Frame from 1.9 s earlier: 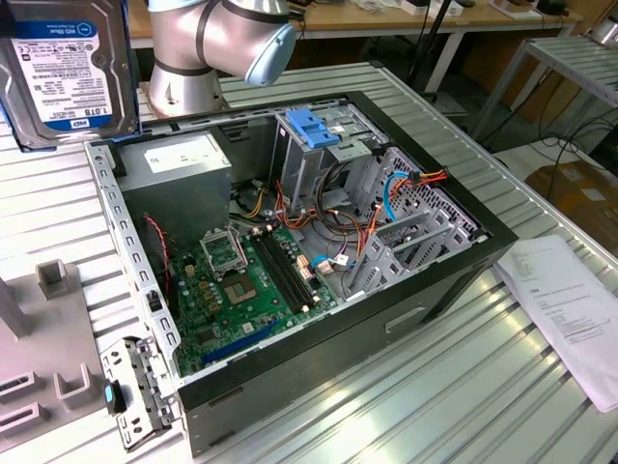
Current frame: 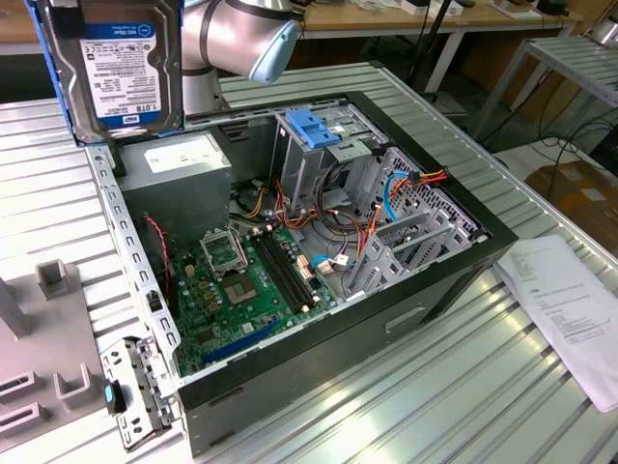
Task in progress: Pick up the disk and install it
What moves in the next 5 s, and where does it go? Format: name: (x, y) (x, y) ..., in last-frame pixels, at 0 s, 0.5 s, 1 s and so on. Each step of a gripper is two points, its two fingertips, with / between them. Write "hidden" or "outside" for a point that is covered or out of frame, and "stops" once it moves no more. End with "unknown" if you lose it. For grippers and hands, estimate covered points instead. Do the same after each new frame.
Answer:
hard disk in blue caddy: (112, 61) (136, 63) (161, 66) (185, 68) (210, 70) (224, 76) (237, 84) (253, 91) (276, 99) (284, 104) (289, 108)
gripper: (76, 25)/(83, 43) (112, 24)/(120, 40) (152, 22)/(161, 37) (164, 29)/(174, 45) (176, 38)/(186, 55) (191, 49)/(202, 66) (200, 55)/(212, 73) (215, 65)/(227, 84) (245, 72)/(259, 90) (252, 73)/(266, 91) (253, 73)/(266, 91)

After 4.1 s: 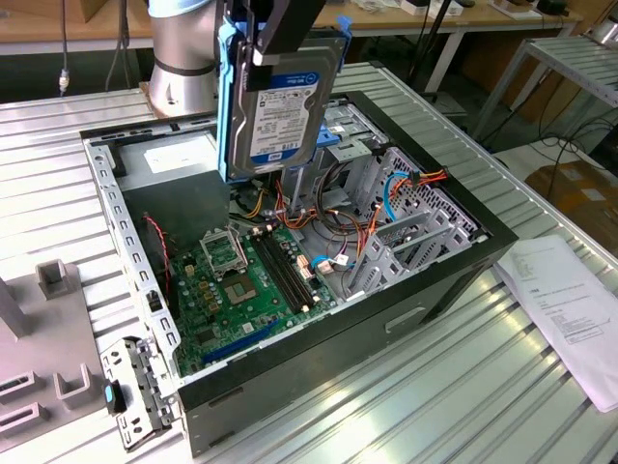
hard disk in blue caddy: (280, 101) (285, 105) (290, 108) (295, 112) (299, 116) (314, 123) (334, 133) (354, 142) (375, 151) (395, 160) (411, 161)
gripper: (248, 72)/(261, 90) (252, 73)/(266, 91) (253, 73)/(266, 90) (253, 73)/(267, 90) (264, 86)/(279, 105) (281, 108)/(297, 128) (308, 117)/(325, 137) (343, 112)/(360, 132) (357, 119)/(375, 138) (381, 133)/(399, 153) (402, 134)/(420, 153)

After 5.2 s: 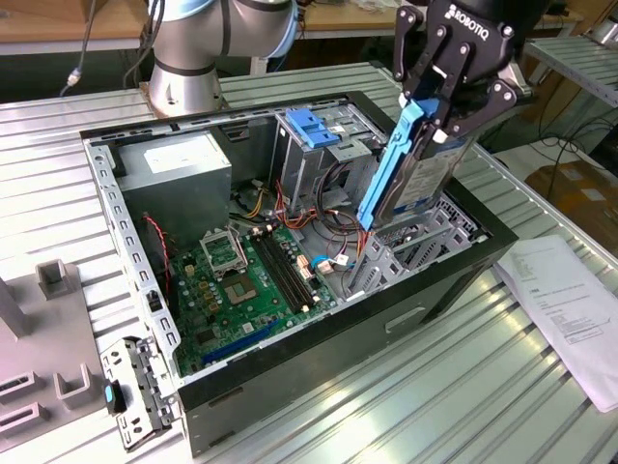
hard disk in blue caddy: (417, 161) (428, 165) (435, 170) (437, 177) (436, 184) (436, 186) (436, 186) (436, 188) (412, 228) (398, 252) (398, 252)
gripper: (408, 135)/(426, 153) (425, 137)/(443, 155) (428, 144)/(445, 162) (429, 155)/(446, 173) (429, 159)/(446, 177) (429, 160)/(446, 178) (429, 161)/(446, 179) (429, 164)/(445, 181) (426, 161)/(448, 184) (437, 179)/(440, 182) (441, 182)/(441, 183)

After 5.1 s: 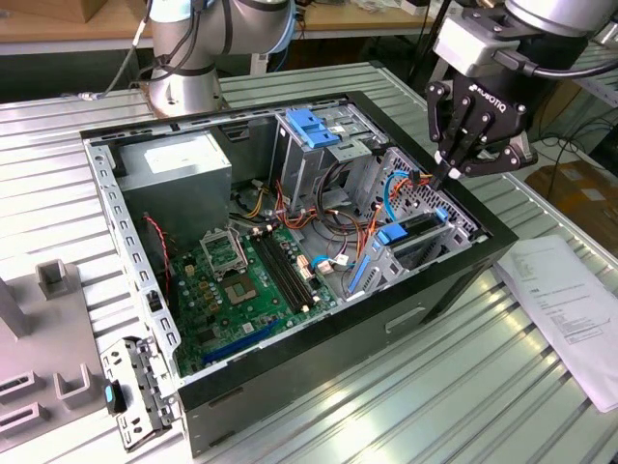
gripper: (441, 182)/(441, 183) (441, 182)/(441, 183) (449, 179)/(450, 180) (455, 177)/(455, 177) (456, 175)/(457, 175) (463, 172)/(464, 173) (472, 168)/(473, 169) (472, 168)/(473, 168) (469, 163)/(470, 163) stops

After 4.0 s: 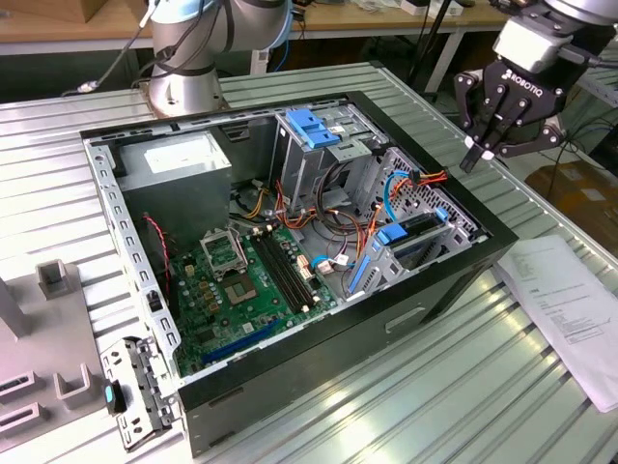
gripper: (469, 163)/(470, 163) (469, 161)/(469, 161) (467, 162)/(468, 162) (466, 164)/(466, 164) (462, 156)/(463, 156) (457, 157)/(460, 158) (450, 159)/(461, 162) (448, 162)/(458, 164) (444, 163)/(459, 166) stops

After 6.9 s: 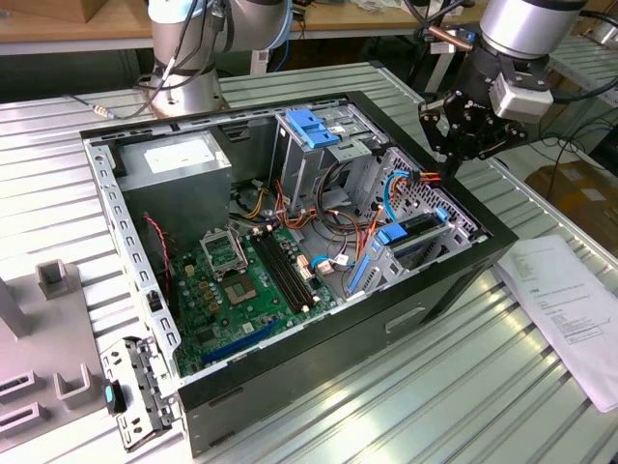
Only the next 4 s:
gripper: (443, 170)/(448, 171) (444, 172)/(449, 173) (445, 174)/(449, 176) (438, 177)/(443, 179) (438, 179)/(443, 181) (438, 181)/(443, 184) (438, 184)/(442, 187) stops

